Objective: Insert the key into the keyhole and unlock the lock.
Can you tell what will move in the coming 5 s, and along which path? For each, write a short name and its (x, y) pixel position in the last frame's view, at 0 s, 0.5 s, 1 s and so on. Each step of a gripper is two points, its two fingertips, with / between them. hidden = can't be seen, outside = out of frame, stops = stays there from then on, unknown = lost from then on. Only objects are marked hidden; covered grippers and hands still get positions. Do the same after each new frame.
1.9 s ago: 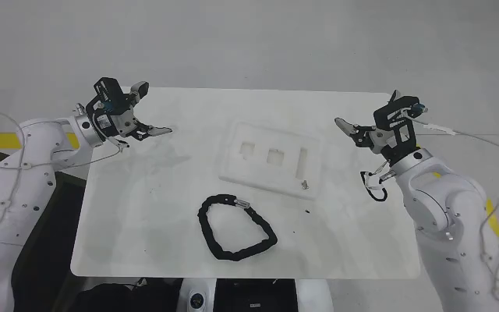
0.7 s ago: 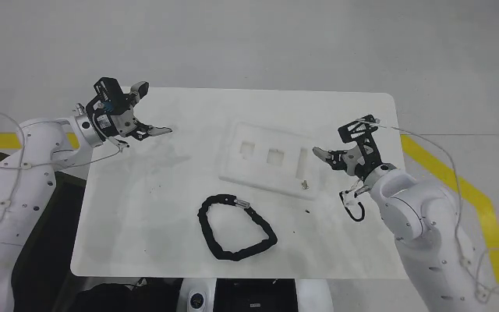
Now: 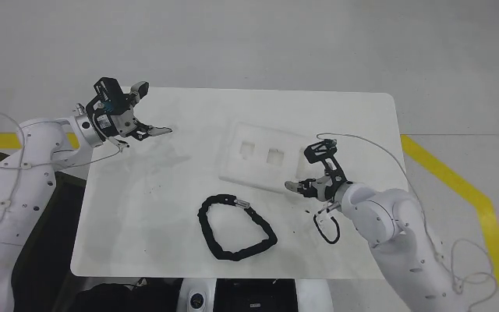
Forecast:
robot's right gripper: (283, 185)/(323, 170) (279, 188)/(317, 173) (274, 192)/(313, 176) (276, 187)/(310, 177) (294, 183)/(308, 180) (298, 183)/(301, 182) (301, 180)/(302, 180) (316, 178)/(317, 178) (317, 179)/(317, 179) (308, 182)/(308, 182) (317, 172)/(318, 171)

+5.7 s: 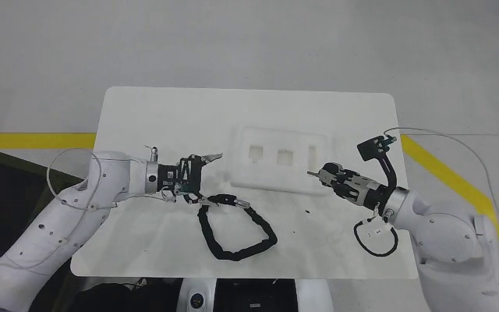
small metal key: (314, 174) (314, 174) (314, 174) (314, 174) (314, 174) (314, 174) (314, 174) (314, 174) (314, 174) (307, 178) (273, 199)
robot's left gripper: (220, 151)/(217, 206) (238, 186)/(219, 235) (237, 187)/(218, 235) (235, 193)/(212, 239) (243, 189)/(220, 234) (246, 193)/(228, 228) (245, 195)/(234, 217) (243, 195)/(238, 209) (244, 202)/(242, 206) (249, 198)/(249, 200) (248, 194)/(248, 195)
robot's right gripper: (317, 172)/(318, 171) (317, 172)/(318, 171) (317, 172)/(318, 171) (317, 172)/(318, 171) (317, 172)/(318, 171) (317, 172)/(318, 171) (317, 172)/(318, 171) (317, 172)/(318, 171) (317, 172)/(318, 171) (314, 174)/(314, 174) (275, 196)/(276, 195)

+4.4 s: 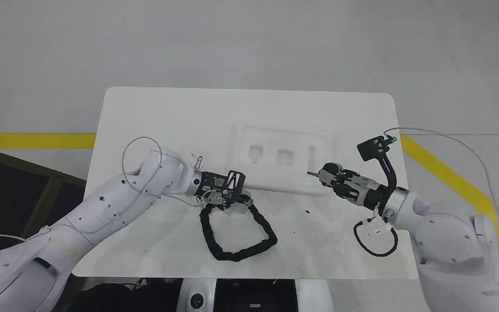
small metal key: (314, 174) (280, 195) (263, 198) (260, 197) (259, 196) (258, 196) (257, 195) (255, 195) (254, 195) hidden hidden
robot's right gripper: (317, 172)/(318, 171) (280, 195)/(280, 195) (264, 195)/(264, 195) (262, 192)/(263, 192) (262, 192)/(263, 192) (261, 193)/(261, 193) (257, 191)/(258, 191) (255, 188)/(255, 188) (254, 191)/(254, 191) (252, 188)/(253, 188) (249, 189)/(254, 187)

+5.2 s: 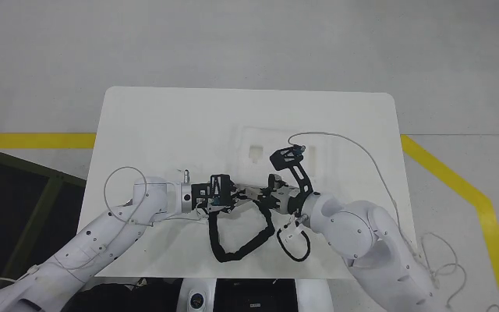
robot's left gripper: (253, 192)/(253, 194) (253, 192)/(253, 194) (253, 192)/(253, 194) (253, 192)/(253, 194) (253, 192)/(253, 194) (250, 190)/(250, 192) (247, 197)/(247, 199) stops
robot's right gripper: (243, 192)/(267, 182) (245, 204)/(268, 192) (253, 198)/(262, 194) (258, 192)/(259, 192) (254, 193)/(257, 192) (252, 206)/(283, 182) (264, 222)/(283, 175) (265, 225)/(281, 172) (265, 220)/(273, 163) (258, 204)/(261, 179) (255, 198)/(255, 196)

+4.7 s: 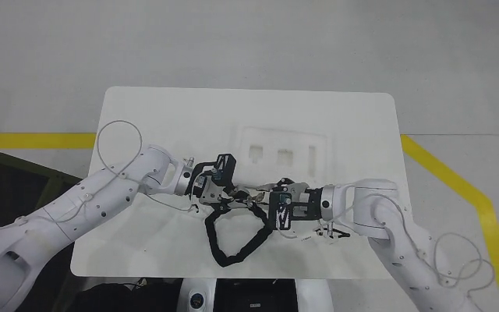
small metal key: (258, 197) (257, 197) (252, 197) (246, 197) (244, 195) (241, 190) (238, 186) (227, 173) (230, 168) (234, 164) (237, 162)
black chain lock: (237, 226) (237, 226) (236, 226) (235, 226) (234, 225) (233, 223) (231, 221) (231, 213) stops
robot's left gripper: (249, 201)/(248, 203) (248, 200)/(247, 202) (246, 199)/(245, 201) (242, 198)/(242, 200) (239, 196)/(239, 197) (238, 193)/(237, 195) (233, 190)/(233, 192) (220, 177)/(220, 178) (220, 166)/(220, 167) (224, 161)/(224, 163) (219, 138)/(225, 179)
robot's right gripper: (256, 205)/(257, 188) (254, 198)/(254, 197) (248, 200)/(248, 198) (242, 203)/(243, 201) (239, 214)/(253, 185) (236, 230)/(254, 183) (239, 203)/(240, 199) (250, 201)/(250, 200) (250, 211)/(262, 193) (256, 220)/(279, 179) (269, 214)/(292, 169)

